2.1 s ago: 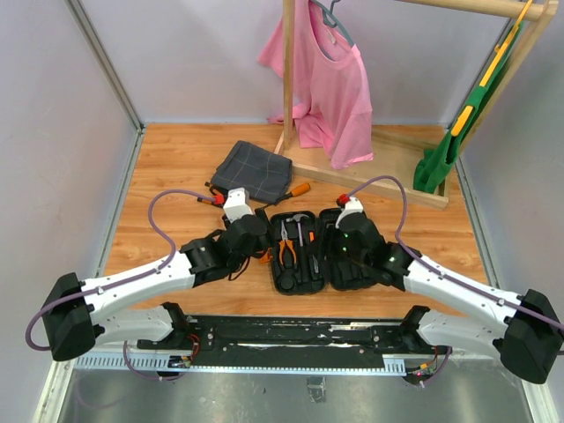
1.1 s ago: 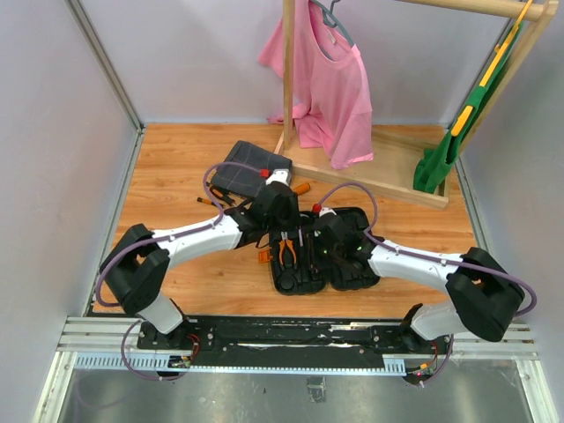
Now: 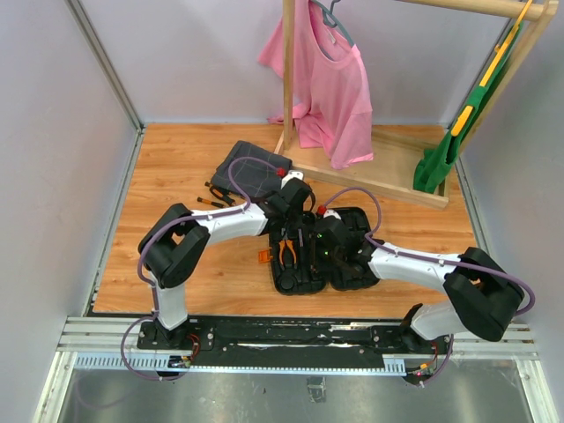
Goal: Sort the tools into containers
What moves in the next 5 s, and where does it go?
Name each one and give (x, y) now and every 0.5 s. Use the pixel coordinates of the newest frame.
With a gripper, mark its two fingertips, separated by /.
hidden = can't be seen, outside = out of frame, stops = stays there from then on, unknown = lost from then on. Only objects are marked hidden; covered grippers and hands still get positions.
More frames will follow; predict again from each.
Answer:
black tool case: (324, 251) (325, 249) (325, 248) (326, 247) (325, 247) (325, 247) (325, 247) (324, 248) (318, 257) (316, 263) (316, 263)
robot's left gripper: (296, 220)/(299, 220) (299, 218)/(300, 218) (300, 219)/(301, 219) (301, 218)/(302, 219) (290, 205)/(297, 206) (256, 225)/(264, 225) (238, 228)/(246, 226) (229, 224)/(236, 222) (218, 225)/(229, 221) (215, 209)/(230, 203) (209, 201)/(221, 195)
robot's right gripper: (304, 263)/(307, 263) (305, 262)/(307, 262) (307, 262)/(309, 262) (309, 262)/(314, 261) (319, 251)/(337, 249) (330, 255)/(350, 253) (323, 263)/(336, 260) (323, 266)/(333, 264) (315, 280)/(324, 277) (320, 265)/(334, 262) (327, 269)/(342, 267)

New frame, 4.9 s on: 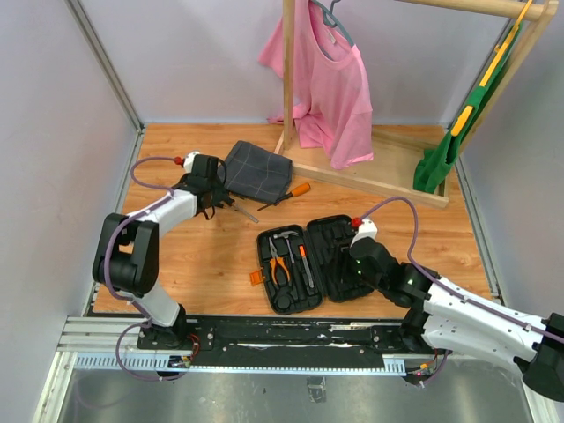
black-handled screwdriver with orange cap: (231, 202) (231, 202) (231, 202) (229, 203) (229, 201) (231, 190) (244, 191) (281, 217) (304, 231) stops
robot's left gripper: (209, 200)/(221, 194) (212, 195)/(224, 188) (214, 196)/(224, 189) (216, 196)/(224, 191) (217, 195)/(225, 189) (213, 180)/(220, 175) (225, 178)/(233, 175) (275, 203)/(282, 205) (299, 220)/(306, 224) stops
robot's right gripper: (326, 267)/(341, 265) (328, 273)/(343, 272) (327, 272)/(343, 271) (327, 272)/(344, 271) (326, 272)/(344, 271) (331, 264)/(351, 264) (330, 251)/(353, 247) (315, 255)/(337, 238) (303, 258)/(316, 244) (301, 260)/(306, 254) (304, 261)/(305, 260)

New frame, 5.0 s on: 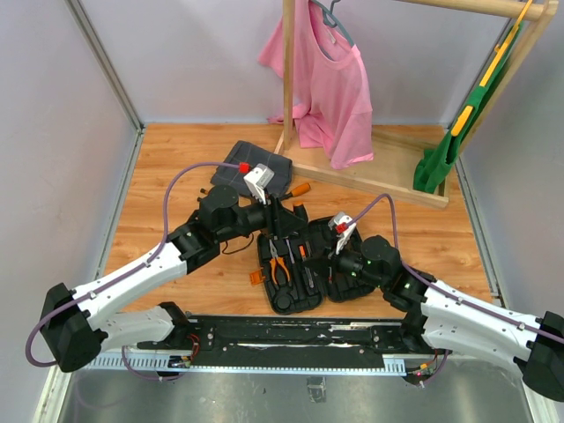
black-handled screwdriver with orange cap: (305, 231) (311, 219) (315, 216) (303, 234) (291, 255) (301, 250) (308, 248) (308, 247) (305, 244) (292, 232) (282, 219)
robot's left gripper: (299, 218)/(305, 222) (294, 211)/(305, 219) (274, 202)/(288, 208) (258, 203)/(280, 210) (253, 202)/(277, 215) (274, 218)/(296, 235) (287, 249)/(307, 268) (292, 261)/(302, 271) (293, 260)/(301, 267) (282, 245)/(291, 251) (278, 231)/(288, 235)
robot's right gripper: (304, 261)/(305, 260) (309, 245)/(310, 244) (318, 234)/(319, 233) (313, 242)/(313, 240) (313, 242)/(312, 240) (320, 235)/(320, 234) (324, 227)/(324, 226) (324, 226)/(324, 225) (327, 231)/(323, 221) (328, 240)/(332, 223) (308, 234)/(320, 221)

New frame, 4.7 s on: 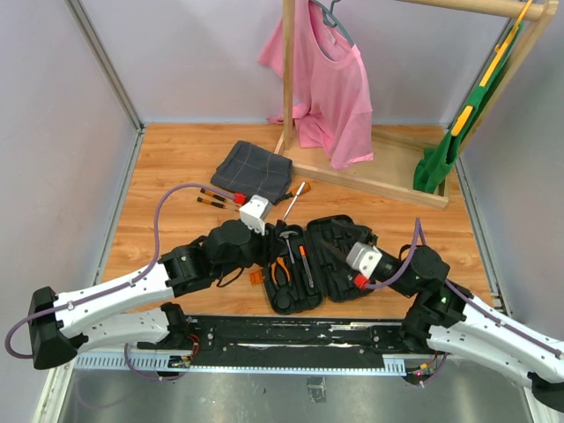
black-handled screwdriver with orange cap: (282, 223) (283, 216) (288, 214) (295, 216) (305, 218) (315, 219) (341, 241) (358, 246) (359, 248) (360, 249) (356, 253)
robot's left gripper: (276, 238)/(285, 243) (279, 228)/(288, 232) (285, 232)/(294, 236) (290, 236)/(298, 241) (291, 237)/(299, 243) (289, 234)/(305, 246) (282, 238)/(300, 246) (250, 246)/(266, 246) (257, 259)/(265, 259) (260, 255)/(263, 255) (260, 246)/(262, 246)
robot's right gripper: (319, 240)/(329, 222) (299, 226)/(312, 219) (294, 207)/(306, 207) (293, 201)/(299, 202) (293, 203)/(294, 203) (310, 209)/(311, 209) (339, 228)/(341, 228) (358, 235)/(360, 235) (360, 237)/(361, 237) stops

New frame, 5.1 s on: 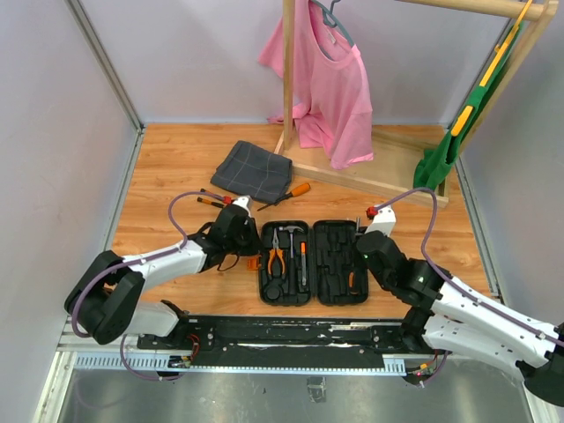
black-handled screwdriver with orange cap: (354, 255) (338, 256) (329, 259) (323, 262) (324, 265) stops
robot's left gripper: (260, 245)/(262, 245) (253, 240)/(262, 240) (253, 241)/(260, 241) (255, 243)/(261, 243) (256, 243)/(262, 243) (256, 244)/(262, 244) (253, 243)/(258, 243) (270, 230)/(276, 230) (300, 227)/(308, 227) (318, 233)/(325, 234) (320, 235)/(324, 235)
robot's right gripper: (354, 244)/(355, 244) (336, 245)/(337, 245) (322, 252)/(324, 252) (320, 253)/(321, 253) (321, 256)/(322, 256) (319, 258)/(324, 257) (324, 255)/(329, 255) (326, 269)/(331, 269) (326, 274)/(332, 275) stops

